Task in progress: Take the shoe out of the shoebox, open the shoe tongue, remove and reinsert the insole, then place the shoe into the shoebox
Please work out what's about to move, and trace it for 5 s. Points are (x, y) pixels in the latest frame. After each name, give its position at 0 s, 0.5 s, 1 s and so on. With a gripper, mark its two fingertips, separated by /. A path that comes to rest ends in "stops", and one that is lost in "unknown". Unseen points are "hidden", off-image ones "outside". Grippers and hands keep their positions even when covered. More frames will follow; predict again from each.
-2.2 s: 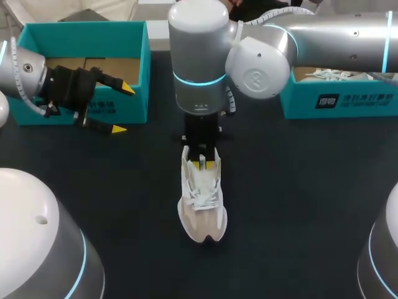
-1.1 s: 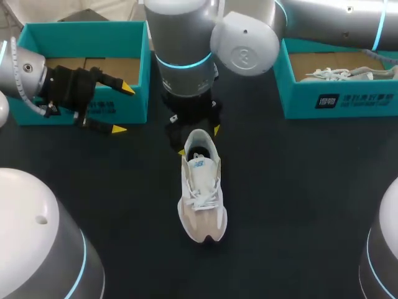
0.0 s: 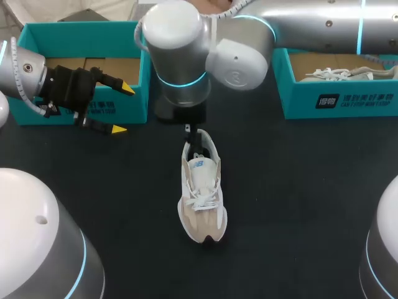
white and beige sneaker: (202, 188) (202, 188) (203, 186) (212, 155) (222, 122) (227, 106) (239, 92) (271, 73) (303, 54) (332, 40) (360, 26)
robot's right gripper: (198, 153)/(199, 125) (201, 155)/(201, 132) (204, 146)/(205, 141) (206, 126)/(206, 122) (214, 80)/(215, 75) (220, 68)/(220, 63) (244, 41)/(245, 36) (293, 14)/(293, 9) (298, 15)/(299, 10) (336, 9)/(336, 5) outside

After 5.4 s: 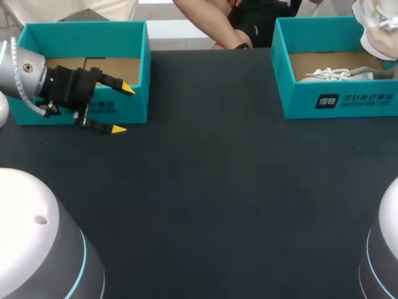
white and beige sneaker: (382, 16) (372, 15) (362, 14) (351, 12) (348, 7) (350, 7) (349, 8) (347, 10) (345, 24) (343, 37) (340, 47)
robot's right gripper: outside outside outside outside outside outside outside (397, 11)/outside (393, 27)/outside (392, 41)/(397, 40) (385, 49)/(389, 48)

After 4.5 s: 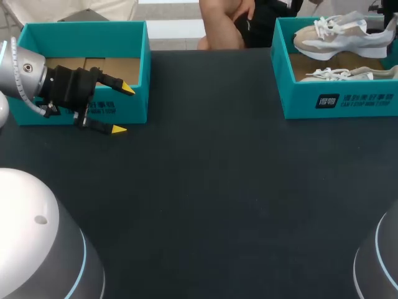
white and beige sneaker: (343, 37) (340, 47) (336, 50) (336, 52) stops
robot's left gripper: (132, 99)/(126, 131) (132, 99)/(126, 131) (132, 99)/(126, 131) (132, 99)/(126, 131) (132, 99)/(126, 131) (132, 99)/(126, 131) (132, 99)/(126, 131) (132, 99)/(126, 131) (132, 99)/(122, 131) (129, 66)/(126, 97) (114, 51)/(124, 75)
robot's right gripper: (392, 41)/(397, 40) (385, 49)/(389, 48) (380, 53)/(384, 52) (377, 56)/(382, 56) (377, 61)/(382, 61) (373, 56)/(386, 56) (367, 45)/(396, 45) (364, 44)/(395, 41) (363, 51)/(394, 48) (360, 63)/(392, 62) (364, 70)/(397, 69)

